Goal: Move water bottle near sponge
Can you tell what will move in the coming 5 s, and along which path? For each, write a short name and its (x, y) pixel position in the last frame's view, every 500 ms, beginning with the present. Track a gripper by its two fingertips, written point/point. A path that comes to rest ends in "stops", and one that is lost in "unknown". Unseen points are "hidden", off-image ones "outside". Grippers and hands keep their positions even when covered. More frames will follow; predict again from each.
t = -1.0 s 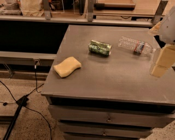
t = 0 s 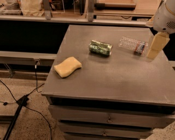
clear plastic water bottle: (136, 46) (136, 46) (136, 46) (136, 46) (136, 46) (136, 46) (136, 46) (138, 43) (143, 36) (143, 38) (144, 44)
robot gripper with yellow fingers: (148, 60)/(144, 25) (142, 54)/(142, 25) (139, 50)/(142, 25) (140, 55)/(143, 30) (139, 58)/(142, 35) (138, 58)/(141, 38) (138, 55)/(140, 42) (139, 52)/(141, 41) (144, 45)/(146, 34) (144, 48)/(146, 36) (146, 54)/(148, 42)

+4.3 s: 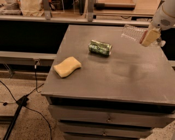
clear plastic water bottle: (142, 36) (144, 42) (145, 47) (143, 51) (129, 51) (116, 52) (108, 59) (101, 65) (98, 67) (97, 67) (97, 69)
robot gripper with yellow fingers: (144, 46)/(145, 35) (146, 52)/(147, 40) (148, 59)/(149, 45) (146, 63)/(147, 48) (133, 62)/(135, 48) (121, 63)/(122, 49) (114, 68)/(115, 55) (107, 74)/(107, 60) (104, 76)/(104, 63) (103, 76)/(103, 63) (103, 79)/(103, 61)

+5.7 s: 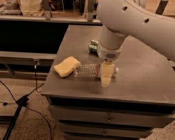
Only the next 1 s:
robot gripper with yellow fingers: (105, 86)/(105, 53) (113, 85)/(111, 50) (127, 83)/(120, 45)

